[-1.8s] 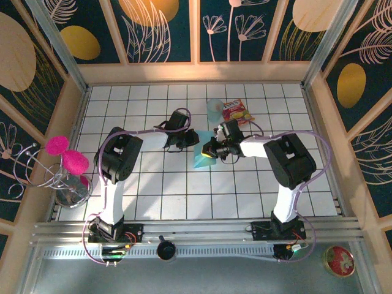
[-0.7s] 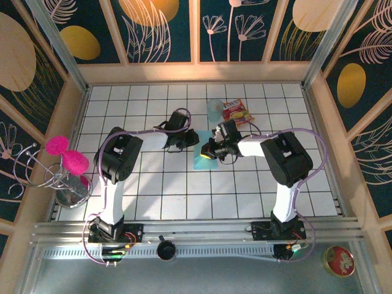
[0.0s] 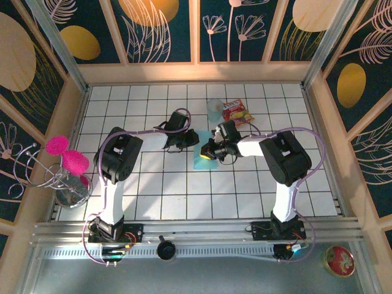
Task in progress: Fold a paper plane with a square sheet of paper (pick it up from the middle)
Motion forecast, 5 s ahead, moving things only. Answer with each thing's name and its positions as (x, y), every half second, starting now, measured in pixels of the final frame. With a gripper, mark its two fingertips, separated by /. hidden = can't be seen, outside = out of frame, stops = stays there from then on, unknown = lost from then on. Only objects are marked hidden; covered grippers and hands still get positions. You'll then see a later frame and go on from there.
robot's left gripper: (195, 142)/(197, 141) (195, 142)/(197, 141) (195, 142)/(197, 141) (191, 139)/(195, 138) (181, 141)/(185, 138) (193, 148)/(193, 148) (198, 146)/(198, 146) (196, 150)/(196, 150) (196, 150)/(196, 150) (197, 146)/(197, 146) (200, 159)/(200, 159)

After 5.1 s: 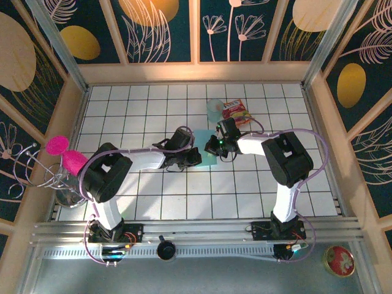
robot's left gripper: (200, 161)/(200, 161) (197, 163)/(197, 163) (198, 161)/(199, 161) (202, 156)/(203, 156) (201, 160)/(201, 160) (200, 161)/(201, 161) (190, 169)/(190, 169) (197, 159)/(197, 159) stops

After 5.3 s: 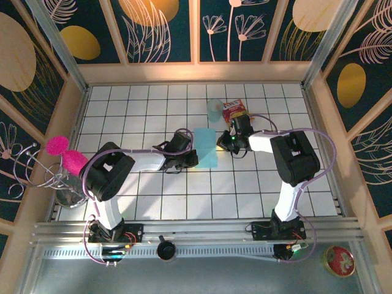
light blue folded paper: (205, 148) (205, 149) (205, 148) (205, 148) (205, 148) (204, 148) (203, 146) (201, 138) (199, 131) (197, 128) (188, 126)
robot's left gripper: (196, 162)/(196, 162) (199, 150)/(202, 149) (195, 151)/(198, 150) (194, 152)/(198, 151) (194, 152)/(197, 151) (194, 152)/(197, 151) (184, 145)/(190, 142) (183, 142)/(190, 133) (191, 137)/(193, 130) (192, 137)/(193, 136) (183, 130)/(184, 129)
robot's right gripper: (218, 144)/(218, 144) (216, 139)/(220, 142) (208, 146)/(213, 150) (207, 150)/(212, 153) (205, 150)/(208, 153) (203, 150)/(205, 151) (204, 148)/(205, 148) (200, 130)/(200, 130) (200, 129)/(200, 129) (202, 130)/(203, 131) (224, 125)/(230, 130)

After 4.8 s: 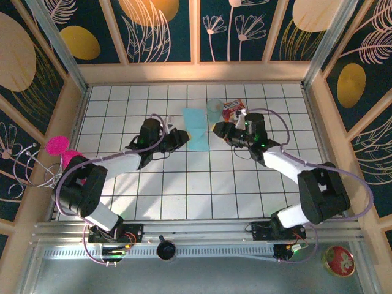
light blue folded paper: (197, 130) (175, 121) (178, 135) (179, 143) (179, 143) (182, 144) (191, 146) (197, 148) stops
robot's left gripper: (190, 137)/(190, 136) (173, 130)/(174, 130) (176, 146)/(178, 147) (187, 148)/(199, 149) (156, 140)/(177, 135) (143, 148)/(162, 141) (155, 149)/(171, 142) (175, 158)/(186, 152) (180, 163)/(186, 160) (183, 163)/(189, 160) (187, 161)/(192, 158)
robot's right gripper: (212, 128)/(217, 132) (233, 127)/(240, 132) (242, 134)/(249, 139) (239, 138)/(247, 143) (194, 140)/(199, 142) (180, 144)/(184, 146) (194, 149)/(198, 150) (200, 148)/(204, 149) (201, 151)/(204, 153) stops

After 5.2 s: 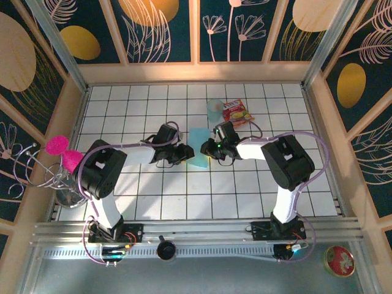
light blue folded paper: (198, 148) (198, 148) (198, 148) (198, 147) (198, 145) (198, 145) (198, 145) (197, 145) (193, 151) (190, 156) (191, 155)
robot's left gripper: (188, 158)/(193, 156) (187, 156)/(190, 155) (188, 154)/(189, 153) (189, 153)/(189, 153) (190, 148)/(190, 148) (190, 147)/(190, 147) (190, 147)/(190, 147) (190, 148)/(190, 148) (176, 132)/(179, 130) (189, 141)/(190, 140) (187, 144)/(187, 144)
robot's right gripper: (201, 151)/(205, 153) (202, 151)/(205, 153) (201, 151)/(205, 152) (202, 148)/(210, 150) (196, 155)/(206, 150) (190, 167)/(199, 158) (193, 161)/(199, 156) (194, 158)/(194, 157) (190, 161)/(190, 161) (187, 168)/(187, 168) (194, 165)/(194, 164)

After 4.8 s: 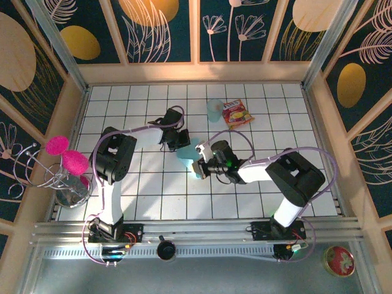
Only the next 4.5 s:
robot's left gripper: (187, 144)/(187, 144) (187, 144)/(188, 143) (188, 143)/(188, 143) (188, 143)/(188, 143) (182, 138)/(184, 137) (186, 157)/(187, 156) (186, 160)/(187, 159) stops
robot's right gripper: (192, 165)/(192, 165) (194, 161)/(194, 161) (195, 162)/(196, 162) (195, 163)/(196, 163) (195, 162)/(195, 162) (195, 162)/(195, 162) (195, 162)/(195, 162) (195, 162)/(195, 162) (196, 159)/(200, 158) (192, 159)/(194, 159)

